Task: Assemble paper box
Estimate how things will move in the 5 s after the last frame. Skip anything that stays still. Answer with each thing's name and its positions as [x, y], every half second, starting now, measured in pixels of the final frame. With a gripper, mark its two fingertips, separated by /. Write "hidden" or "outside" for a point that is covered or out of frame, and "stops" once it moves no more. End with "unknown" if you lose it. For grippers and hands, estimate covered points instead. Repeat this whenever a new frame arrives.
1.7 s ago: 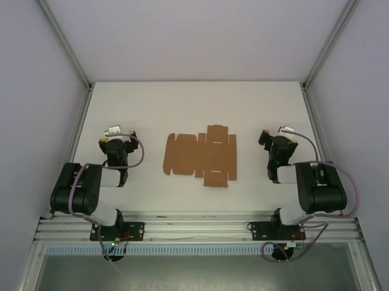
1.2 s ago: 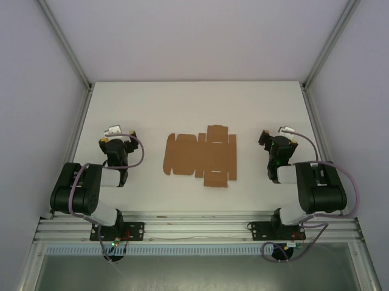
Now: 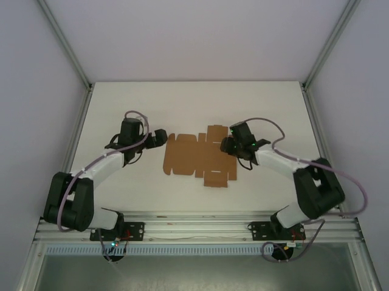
brown cardboard box: [202, 156] [202, 153] [202, 149] [202, 150] [204, 144] [204, 126] [206, 120] [207, 119] [208, 125] [208, 142] [203, 155]
left gripper: [165, 137]/[164, 141] [173, 139]/[162, 147] [180, 142]/[161, 154] [185, 140]/[174, 145] [181, 134]/[178, 137] [182, 121]/[180, 123] [178, 120]/[175, 120] [177, 119]/[174, 119] [174, 120]/[171, 123] [169, 129]/[165, 134] [174, 131]/[167, 137]
right gripper: [222, 146]/[224, 150] [222, 147]/[223, 150] [221, 147]/[223, 150] [221, 148]/[223, 151] [227, 147]/[231, 151] [240, 138]/[249, 146] [237, 131]/[247, 141] [238, 129]/[245, 135] [239, 132]/[242, 134] [233, 141]/[235, 143] [221, 145]/[223, 146]

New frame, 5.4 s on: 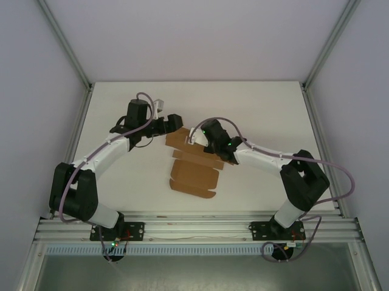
left gripper: [181, 122]/[175, 129] [186, 123]/[179, 129] [190, 125]/[183, 131] [188, 130]/[182, 135] [178, 143]/[170, 149] [168, 149]/[160, 155] [169, 152]/[160, 157] [176, 152]/[167, 156] [183, 153]/[175, 157] [185, 150]/[178, 155] [183, 142]/[176, 147]
right gripper: [205, 149]/[208, 147] [205, 149]/[207, 147] [204, 149]/[206, 147] [204, 152]/[206, 150] [207, 156]/[209, 154] [209, 155]/[211, 154] [210, 155]/[212, 153] [210, 156]/[212, 154] [209, 156]/[212, 154] [210, 155]/[213, 153] [212, 153]/[214, 151]

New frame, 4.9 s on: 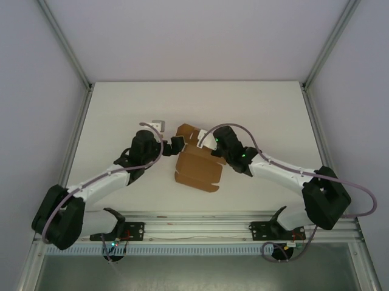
brown cardboard box: [202, 158] [205, 157] [207, 157] [209, 158] [210, 159] [210, 159] [210, 160] [208, 160] [208, 162] [206, 164] [204, 167]
left gripper: [185, 144]/[177, 149] [175, 136]/[170, 140] [178, 140]/[172, 140] [185, 147]/[175, 142] [191, 153]/[179, 144] [192, 154]/[183, 144] [193, 155]/[187, 143] [192, 155]/[190, 143] [192, 157]/[189, 145] stops
right gripper: [212, 153]/[215, 151] [209, 154]/[213, 149] [209, 155]/[213, 150] [210, 157]/[214, 151] [211, 158]/[215, 152] [211, 158]/[215, 152] [210, 158]/[215, 152] [210, 159]/[215, 153] [210, 160]/[215, 154] stops

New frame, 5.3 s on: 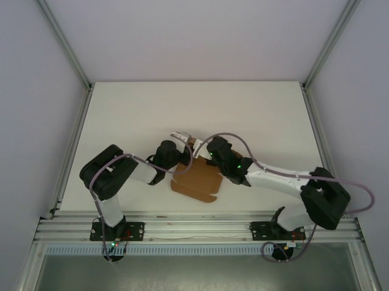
right gripper: [207, 162]/[211, 158] [214, 127]/[222, 136] [207, 144]/[211, 147] [204, 146]/[209, 150] [202, 148]/[206, 152] [203, 150]/[207, 152] [205, 152]/[208, 152] [206, 153]/[210, 153] [204, 156]/[208, 155] [201, 149]/[205, 151] [198, 136]/[203, 141]

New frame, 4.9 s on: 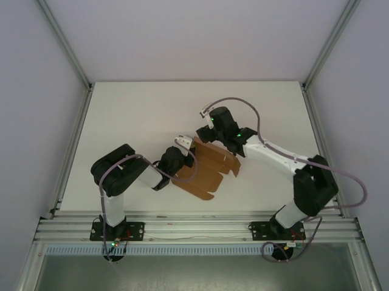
brown cardboard box: [205, 167] [205, 168] [202, 168] [200, 160] [200, 157] [200, 156] [200, 154] [200, 153] [197, 151] [194, 150] [193, 152]
left gripper: [193, 159]/[193, 149] [193, 159]/[193, 149] [191, 158]/[190, 149] [189, 149]/[187, 145] [188, 147]/[185, 143] [187, 145]/[184, 142] [187, 144]/[184, 141] [187, 143]/[184, 141] [184, 141]/[180, 139] stops
right gripper: [199, 134]/[204, 139] [195, 142]/[200, 145] [196, 141]/[201, 146] [212, 142]/[216, 149] [219, 143]/[224, 151] [220, 143]/[225, 153] [226, 149]/[230, 160] [221, 151]/[225, 160] [231, 145]/[236, 153] [239, 140]/[244, 149] [222, 144]/[225, 148]

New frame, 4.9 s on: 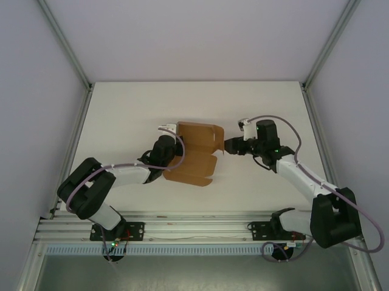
brown cardboard box: [194, 152] [192, 153] [193, 153] [194, 152] [198, 153] [204, 152] [205, 152] [205, 151] [206, 151] [206, 151] [201, 152]
left gripper: [182, 141]/[178, 139] [182, 141]/[178, 139] [183, 141]/[179, 139] [183, 141]/[180, 139] [185, 142]/[181, 140] [188, 142]/[185, 140] [191, 142]/[187, 140] stops
right gripper: [225, 144]/[228, 149] [211, 144]/[215, 148] [210, 143]/[214, 146] [209, 141]/[213, 145] [208, 137]/[212, 144] [202, 128]/[210, 144] [206, 134]/[213, 146] [214, 140]/[217, 144] [211, 138]/[215, 145] [205, 130]/[210, 143] [202, 130]/[208, 136]

